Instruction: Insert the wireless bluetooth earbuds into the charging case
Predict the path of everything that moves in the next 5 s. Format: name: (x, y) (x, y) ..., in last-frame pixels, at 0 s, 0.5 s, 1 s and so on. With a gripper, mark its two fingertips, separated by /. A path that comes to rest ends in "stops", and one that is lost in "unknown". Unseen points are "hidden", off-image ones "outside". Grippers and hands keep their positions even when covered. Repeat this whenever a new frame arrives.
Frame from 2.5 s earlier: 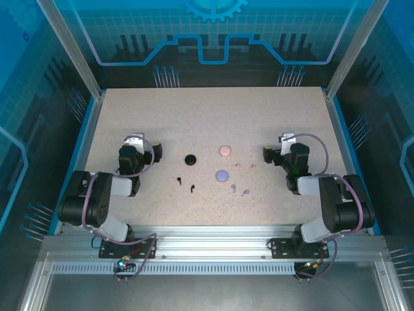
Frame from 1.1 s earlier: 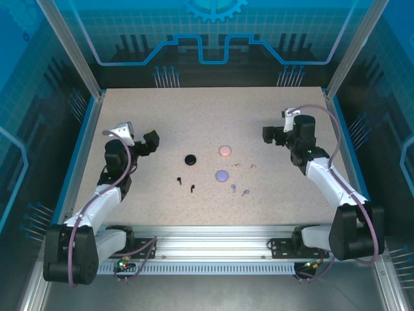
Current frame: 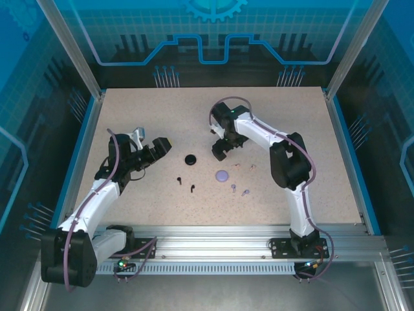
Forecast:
pink charging case: (225, 151) (225, 151) (225, 151) (225, 151) (225, 151) (225, 151) hidden (228, 155) (225, 162) stops
robot's left gripper: (158, 153)/(171, 144) (158, 154)/(171, 145) (158, 155)/(171, 145) (158, 156)/(171, 146) (158, 156)/(171, 146) (158, 155)/(171, 146) (164, 157)/(176, 148) (194, 160)/(204, 155) (211, 163)/(219, 160) (220, 164)/(225, 162) (223, 165)/(225, 165)
robot's right gripper: (222, 157)/(237, 144) (220, 156)/(232, 146) (220, 159)/(232, 150) (220, 159)/(232, 151) (220, 158)/(231, 150) (220, 157)/(229, 150) (224, 152)/(232, 145) (225, 161)/(232, 153) (221, 167)/(227, 157) stops

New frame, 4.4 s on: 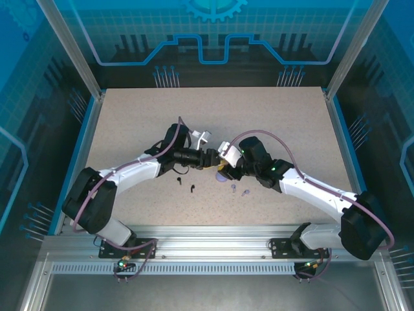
pink charging case: (224, 161) (224, 159) (220, 155) (209, 153) (205, 153) stops
robot's left gripper: (218, 164)/(225, 162) (222, 165)/(225, 164) (220, 157)/(222, 157) (207, 154)/(209, 157) (204, 153)/(205, 157) (205, 153)/(206, 157) (205, 153)/(206, 157) (205, 154)/(206, 158) (203, 157)/(204, 161) stops
robot's right gripper: (220, 167)/(226, 157) (220, 167)/(226, 156) (222, 172)/(235, 150) (231, 168)/(244, 148) (216, 163)/(225, 139) (207, 155)/(214, 135) (205, 147)/(213, 129) (209, 143)/(218, 124) (240, 133)/(255, 128) (246, 157)/(259, 159) (249, 160)/(260, 161)

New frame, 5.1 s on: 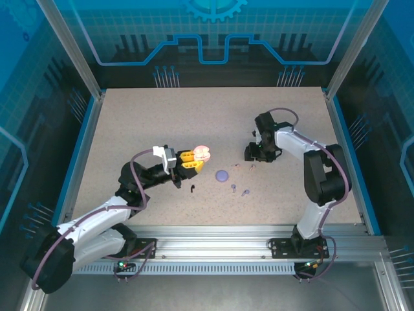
pink charging case: (202, 154) (201, 154) (200, 154) (200, 155) (201, 155) (203, 157) (201, 156) (202, 157) (205, 156) (214, 154) (221, 151)
robot's left gripper: (201, 157)/(203, 161) (201, 157)/(202, 161) (200, 158)/(201, 162) (200, 158)/(201, 162) (200, 158)/(202, 162) (202, 160)/(204, 164) (201, 159)/(202, 164) (201, 160)/(202, 164) (204, 160)/(206, 164) (210, 156)/(212, 159) (222, 154)/(224, 158)
robot's right gripper: (248, 160)/(259, 161) (248, 164)/(258, 164) (247, 166)/(256, 166) (248, 166)/(255, 166) (246, 167)/(251, 167) (244, 168)/(250, 168) (244, 168)/(250, 168) (245, 169)/(249, 168) (245, 164)/(250, 164) (247, 139)/(251, 139) (237, 141)/(241, 140)

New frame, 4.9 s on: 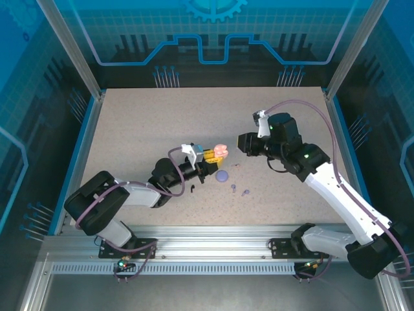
pink charging case: (221, 152) (225, 150) (225, 150) (225, 150) (225, 150) (224, 150) (215, 151) (206, 152) (201, 153) stops
pink earbud: hidden hidden hidden hidden hidden hidden (219, 152) (210, 153) (205, 154) stops
robot's left gripper: (220, 155)/(222, 158) (225, 154)/(227, 157) (225, 154)/(227, 157) (225, 154)/(227, 157) (225, 153)/(227, 157) (225, 153)/(227, 156) (214, 154)/(216, 158) (203, 154)/(205, 158) (200, 157)/(203, 160) stops
robot's right gripper: (239, 139)/(243, 139) (232, 143)/(236, 142) (231, 144)/(235, 144) (229, 145)/(233, 144) (227, 146)/(232, 146) (227, 146)/(238, 145) (247, 142)/(261, 142) (235, 162)/(248, 163) (229, 166)/(242, 168) (226, 164)/(239, 166) (224, 163)/(238, 165)

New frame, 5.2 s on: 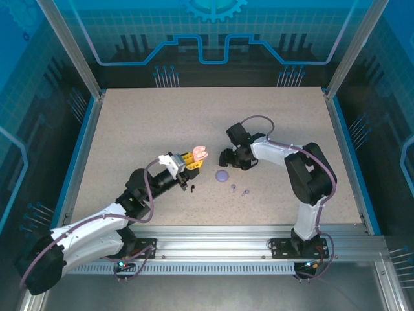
pink charging case: (200, 154) (199, 153) (199, 154) (199, 153) (199, 153) (199, 153) (199, 153) (201, 153) (211, 151) (224, 149) (227, 148)
pink earbud: (204, 154) (204, 154) (203, 154) (203, 154) (202, 154) (202, 154) (203, 154) (205, 154) (212, 152) hidden hidden
robot's left gripper: (199, 157)/(202, 160) (199, 157)/(201, 160) (198, 157)/(201, 160) (198, 157)/(201, 161) (198, 157)/(201, 160) (197, 156)/(200, 160) (197, 156)/(200, 160) (199, 157)/(202, 161) (210, 153)/(213, 157) (226, 152)/(229, 155) (228, 152)/(230, 155)
robot's right gripper: (224, 164)/(237, 166) (219, 162)/(232, 163) (220, 163)/(231, 163) (224, 166)/(233, 165) (225, 166)/(233, 165) (226, 165)/(231, 164) (228, 165)/(231, 164) (232, 158)/(236, 157) (242, 141)/(246, 141) (230, 146)/(233, 145) (223, 147)/(226, 145)

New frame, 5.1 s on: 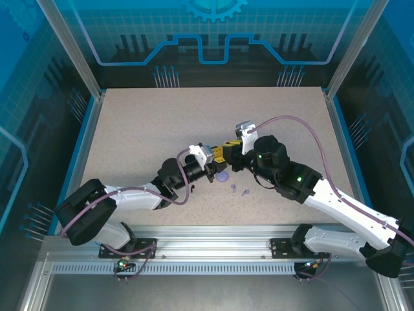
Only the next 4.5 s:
robot's left gripper: (228, 152)/(230, 155) (229, 153)/(231, 157) (229, 153)/(231, 157) (229, 153)/(231, 157) (229, 153)/(231, 156) (225, 152)/(228, 156) (225, 153)/(227, 156) (225, 153)/(227, 157) (224, 153)/(226, 157) (220, 141)/(223, 143)
robot's right gripper: (224, 146)/(227, 144) (226, 145)/(229, 143) (226, 146)/(230, 144) (225, 149)/(230, 146) (225, 146)/(235, 142) (233, 143)/(252, 134) (218, 155)/(226, 147) (220, 153)/(227, 145) (229, 149)/(241, 140) (255, 147)/(279, 143)

